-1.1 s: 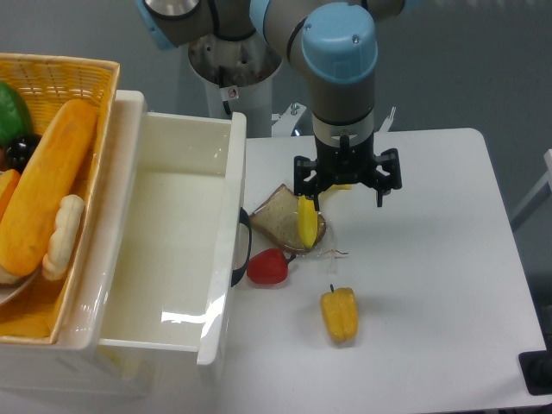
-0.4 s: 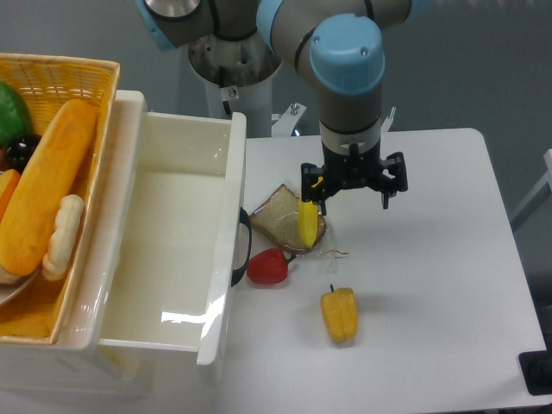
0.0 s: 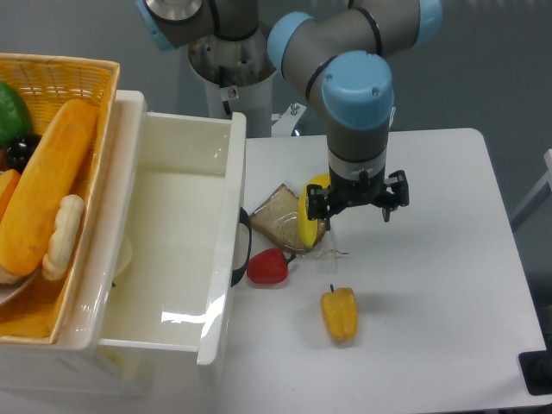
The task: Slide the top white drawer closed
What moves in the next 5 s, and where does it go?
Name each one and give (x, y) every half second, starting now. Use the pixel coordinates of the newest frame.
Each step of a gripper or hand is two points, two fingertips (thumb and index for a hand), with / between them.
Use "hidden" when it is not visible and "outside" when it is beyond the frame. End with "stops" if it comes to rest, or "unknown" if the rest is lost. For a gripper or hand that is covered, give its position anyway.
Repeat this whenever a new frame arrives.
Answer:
white top drawer with black handle: (167, 235) (167, 235) (167, 235) (167, 235) (167, 235) (165, 235) (156, 233) (137, 232) (115, 230) (99, 229) (83, 228)
cream-white pear: (110, 254) (144, 255) (165, 246) (197, 228) (202, 230) (200, 229) (192, 229) (176, 229) (160, 229) hidden hidden
gripper: (383, 218)/(329, 226) (378, 225)/(326, 232) (358, 240)/(309, 247) (331, 258)/(283, 261) (310, 261)/(262, 262) (307, 260)/(259, 261) (301, 260)/(253, 261) (288, 257)/(240, 256) (268, 258)/(218, 254) (253, 258)/(202, 254) (244, 258)/(193, 253)

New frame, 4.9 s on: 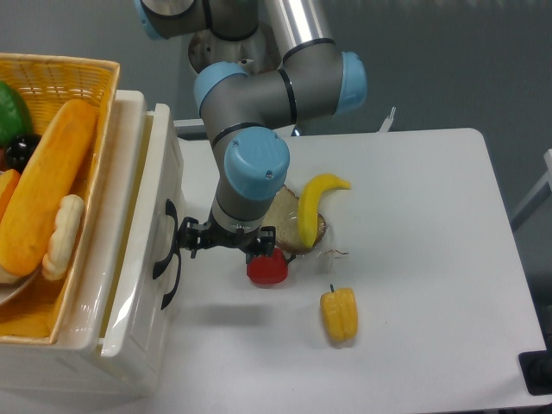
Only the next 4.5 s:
white top drawer with black handle: (84, 229) (79, 228) (77, 228) (77, 228) (77, 228) (77, 228) (110, 230) (152, 233) stops
cream-white pear: hidden hidden hidden hidden hidden hidden (129, 232) (179, 234) (176, 244) (244, 235)
human hand: outside outside outside outside (156, 336)/(154, 292) (164, 300)/(165, 277) (189, 280)/(186, 255) (164, 246)/(163, 212) (149, 240)/(166, 221) (214, 243)/(257, 219)
gripper: (245, 258)/(195, 253) (242, 257)/(191, 252) (239, 257)/(188, 251) (246, 258)/(195, 253) (325, 243)/(273, 247) (402, 194)/(345, 196) (442, 123)/(387, 133) (475, 59)/(420, 68) (485, 1)/(434, 7) outside

